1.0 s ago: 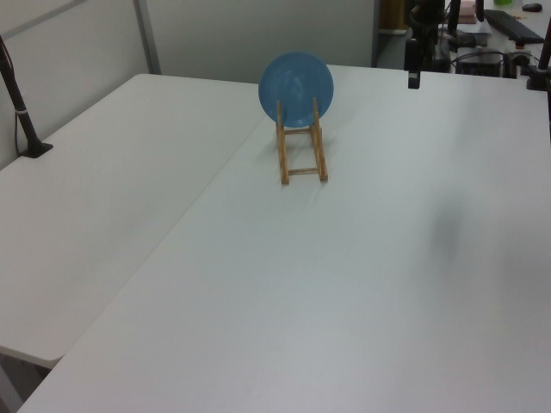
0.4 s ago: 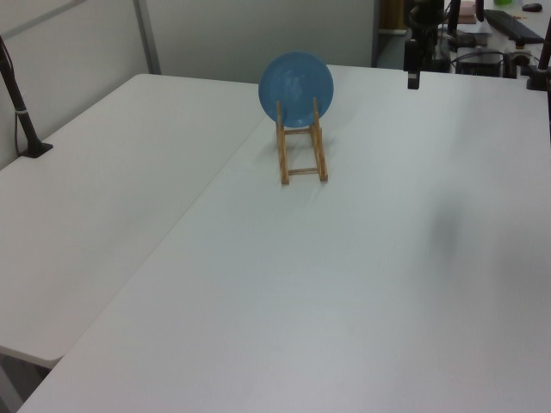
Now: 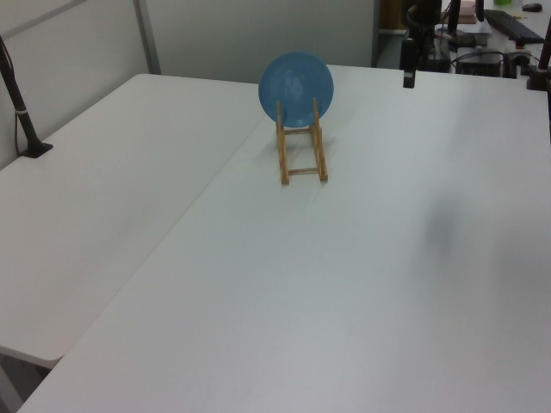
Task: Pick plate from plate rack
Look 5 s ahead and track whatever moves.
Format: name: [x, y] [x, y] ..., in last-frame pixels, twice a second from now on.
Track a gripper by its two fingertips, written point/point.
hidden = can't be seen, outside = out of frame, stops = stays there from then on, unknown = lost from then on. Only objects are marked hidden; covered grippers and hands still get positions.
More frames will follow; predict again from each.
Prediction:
blue plate: [296, 89] [296, 89] [296, 89] [296, 89] [296, 89] [296, 89] [297, 89] [296, 82] [294, 67] [294, 55] [311, 89]
gripper: [421, 70]/[409, 87] [401, 67]/[392, 83] [370, 48]/[360, 68] [352, 43]/[342, 62] [340, 53]/[329, 66] [329, 63]/[318, 72] [326, 63]/[320, 68] [326, 60]/[324, 62] [324, 45]/[323, 47] [325, 29]/[324, 29] [330, 67]/[329, 67]

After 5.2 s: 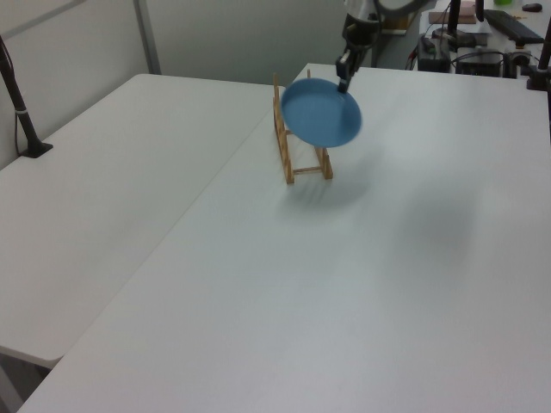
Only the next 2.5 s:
blue plate: [321, 113] [387, 137] [416, 166] [416, 188] stops
gripper: [343, 91]/[343, 92] [386, 113]/[386, 114] [407, 143]/[408, 143] [401, 162]/[403, 164] [383, 133]/[386, 149] [413, 59]/[402, 76]

